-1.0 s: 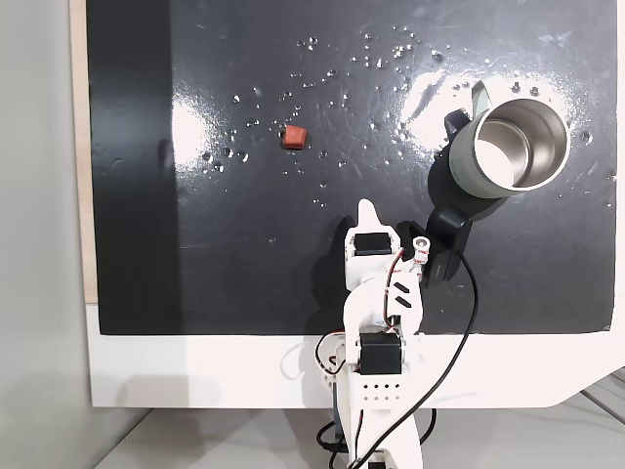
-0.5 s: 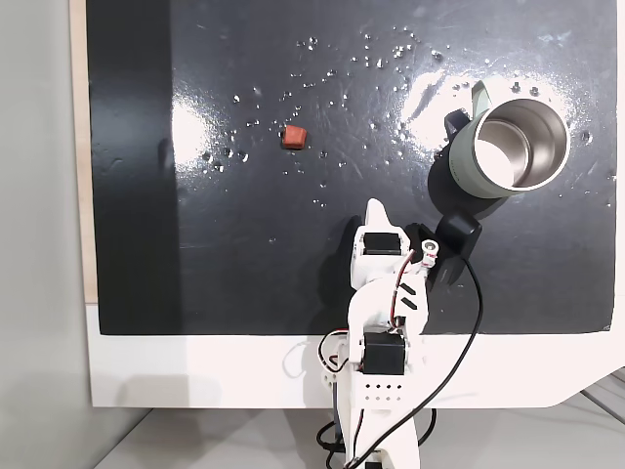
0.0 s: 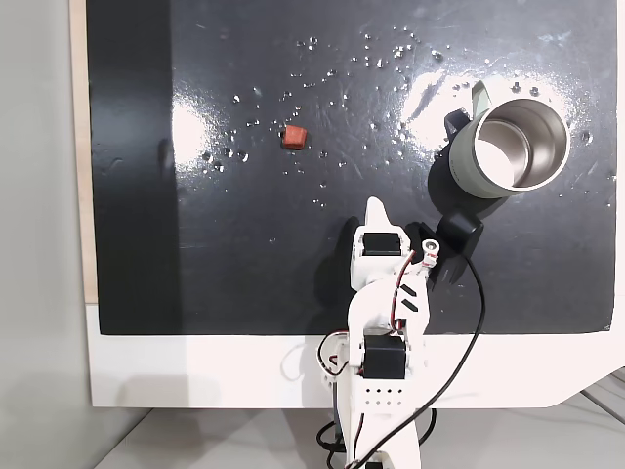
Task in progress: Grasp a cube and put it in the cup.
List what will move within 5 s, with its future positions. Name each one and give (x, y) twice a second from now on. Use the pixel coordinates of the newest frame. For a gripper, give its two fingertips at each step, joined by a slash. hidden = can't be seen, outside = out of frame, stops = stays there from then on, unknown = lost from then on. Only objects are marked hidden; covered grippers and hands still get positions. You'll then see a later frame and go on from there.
small red cube: (294, 137) (294, 137) (294, 137) hidden hidden hidden hidden hidden hidden hidden (411, 98)
white robot gripper: (374, 198)/(374, 202) (364, 160)/(365, 166) (330, 121)/(331, 129) (306, 124)/(311, 148) (299, 121)/(308, 153) (297, 121)/(307, 155) (289, 123)/(300, 152) (296, 128)/(302, 147) (297, 125)/(303, 144) (334, 91)/(337, 112) (419, 88)/(413, 110)

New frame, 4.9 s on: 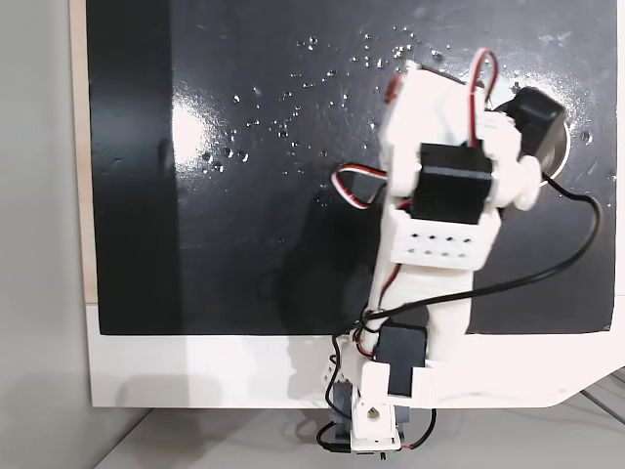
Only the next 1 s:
small red cube: (398, 91) (460, 126) (521, 160)
white robot gripper: (406, 81)/(401, 104) (470, 117)/(459, 137) (533, 153)/(517, 170)

